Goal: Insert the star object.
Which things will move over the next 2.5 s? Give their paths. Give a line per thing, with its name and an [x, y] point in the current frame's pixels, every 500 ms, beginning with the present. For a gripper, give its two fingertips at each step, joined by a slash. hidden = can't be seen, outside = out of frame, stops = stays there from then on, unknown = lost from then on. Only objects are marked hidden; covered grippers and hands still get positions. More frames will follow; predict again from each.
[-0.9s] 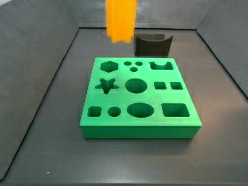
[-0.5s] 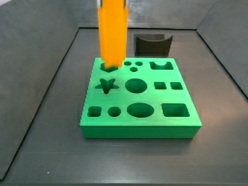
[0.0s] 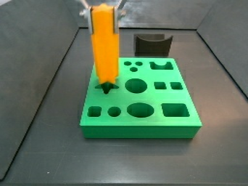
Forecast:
orange star peg: [105, 43] [101, 52] [102, 52] [104, 52] [103, 53] [99, 55]
robot gripper: [91, 34]/[116, 34] [85, 45]/[110, 46] [86, 43]/[109, 46] [87, 41]/[108, 47] [88, 40]/[107, 48] [84, 44]/[102, 51]

